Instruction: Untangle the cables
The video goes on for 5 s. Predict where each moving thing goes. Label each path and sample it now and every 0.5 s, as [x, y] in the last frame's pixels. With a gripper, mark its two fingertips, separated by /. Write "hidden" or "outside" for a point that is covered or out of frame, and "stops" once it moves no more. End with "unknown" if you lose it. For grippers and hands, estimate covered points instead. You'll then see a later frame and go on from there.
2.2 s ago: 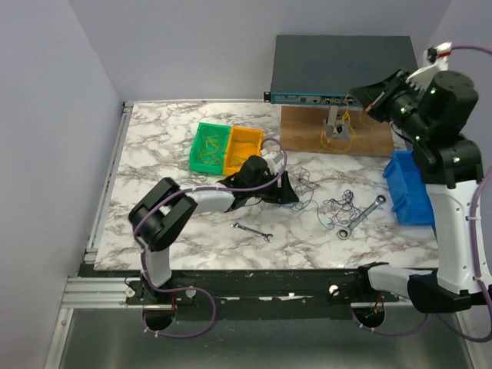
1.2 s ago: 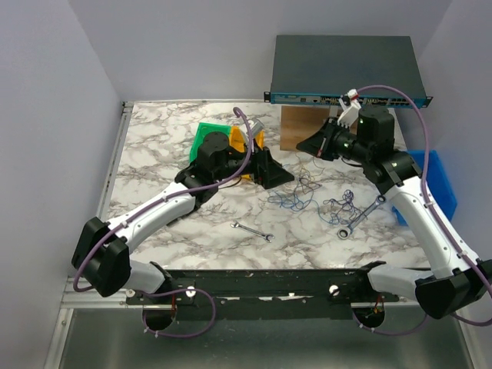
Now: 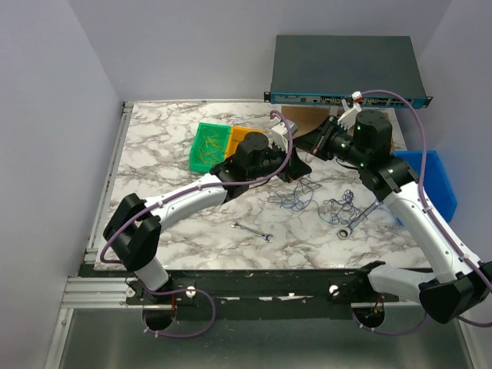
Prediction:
thin yellow cable: [301, 170] [242, 184] [216, 166] [210, 155] [211, 153] [211, 152] [211, 152] [211, 151] [211, 149] [211, 149] hidden
robot's left gripper: [311, 169]/[311, 169] [271, 167]/[271, 167] [215, 140]/[215, 140] [211, 134]/[211, 134] [201, 140]/[215, 136] [207, 141]/[222, 138] [217, 152]/[226, 151] [211, 142]/[212, 142] [212, 149]/[216, 148] [207, 135]/[229, 130] [224, 172]/[248, 171]
robot's right gripper: [293, 141]/[294, 142] [303, 142]/[320, 149] [305, 144]/[323, 149] [304, 145]/[323, 150] [304, 145]/[323, 149] [304, 146]/[323, 150] [304, 147]/[323, 152] [305, 149]/[324, 153] [298, 187]/[320, 192] [300, 178]/[324, 186] [305, 181]/[327, 190]

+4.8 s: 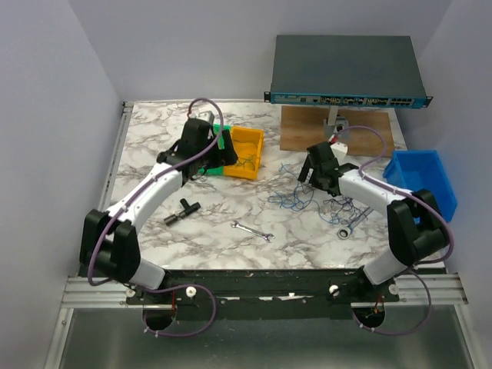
thin dark purple cable: [305, 183] [307, 180] [309, 176] [336, 178] [352, 166] [356, 157] [374, 137] [411, 123] hidden [470, 168] hidden
thin blue cable: [299, 199] [299, 199] [299, 199] [307, 198] [327, 201] [331, 201] [314, 203] [294, 201] [293, 202] [298, 208] [299, 208]
robot's left gripper: [213, 161]/[237, 157] [233, 181]/[258, 186] [243, 181]/[265, 189] [254, 181]/[274, 193] [283, 192]/[300, 206] [314, 194]/[329, 210] [298, 199]/[298, 199] [279, 193]/[280, 193] [287, 195]/[287, 195] [292, 202]/[292, 202] [296, 201]/[296, 201]
robot's right gripper: [306, 178]/[329, 187] [314, 185]/[316, 186] [328, 159]/[328, 159] [369, 132]/[369, 132] [377, 114]/[377, 114] [374, 114]/[374, 114] [411, 114]/[411, 114] [472, 113]/[472, 113] [450, 100]/[450, 100] outside [452, 156]/[452, 156]

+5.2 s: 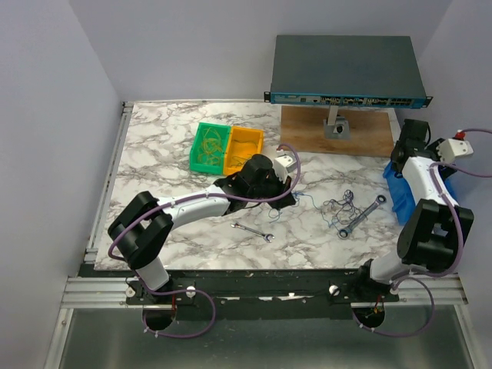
thin dark purple cable: [342, 208] [342, 208] [342, 208] [343, 209] [333, 185] [321, 176] [325, 175] [404, 181] [452, 184] hidden [426, 202]
thin blue cable: [300, 208] [300, 206] [298, 204] [297, 204] [294, 210] [291, 212] stops
robot's left gripper: [296, 202]/[296, 202] [294, 200]/[295, 201] [289, 197]/[289, 197] [286, 196]/[286, 196] [285, 193]/[286, 193] [273, 184]/[290, 196] [278, 186]/[293, 198] [276, 188]/[292, 198] [275, 189]/[291, 199] [271, 188]/[289, 196] [268, 196]/[284, 202]
robot's right gripper: [439, 166]/[444, 182] [400, 165]/[416, 183] [348, 179]/[367, 189] [345, 195]/[352, 198] [356, 162]/[356, 162] [331, 165]/[331, 165] [336, 164]/[337, 164] [432, 155]/[432, 156] [431, 154]/[446, 177] [364, 168]/[385, 184] [313, 204]/[336, 210]

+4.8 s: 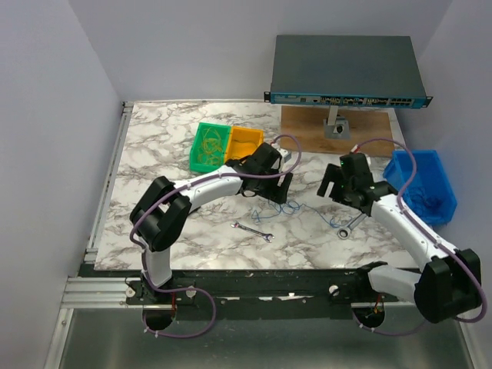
thin blue cable: [291, 212] [291, 212] [289, 211] [285, 207] [280, 200] [265, 166] [254, 150] [245, 152] stops
robot's left gripper: [268, 193]/[285, 201] [270, 197]/[282, 202] [272, 199]/[283, 204] [278, 202]/[281, 203] [277, 198]/[277, 198] [271, 157]/[271, 157] [258, 132]/[259, 132] [248, 127]/[248, 127] [243, 139]/[244, 139] [231, 134]/[243, 132] [223, 132]/[240, 130]
robot's right gripper: [320, 191]/[343, 200] [314, 218]/[337, 222] [333, 221]/[337, 222] [324, 205]/[324, 205] [311, 190]/[311, 190] [286, 159]/[286, 159] [265, 144]/[265, 144] [248, 145]/[248, 145] [239, 148]/[239, 148] [245, 148]/[245, 148] [240, 145]/[253, 145]

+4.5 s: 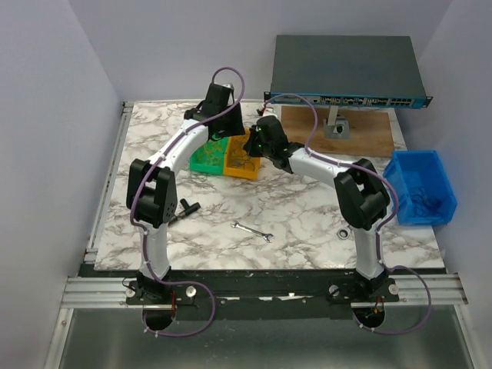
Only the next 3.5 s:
robot's left gripper: [231, 134]/[243, 132] [223, 132]/[240, 130] [205, 151]/[230, 148] [186, 175]/[211, 175] [165, 183]/[193, 182] [152, 175]/[177, 173] [148, 166]/[175, 164] unknown
robot's right gripper: [245, 148]/[245, 148] [240, 144]/[252, 144] [255, 143]/[277, 140] [295, 172]/[321, 169] [331, 185]/[356, 187] [337, 175]/[360, 178] [333, 168]/[358, 171] unknown

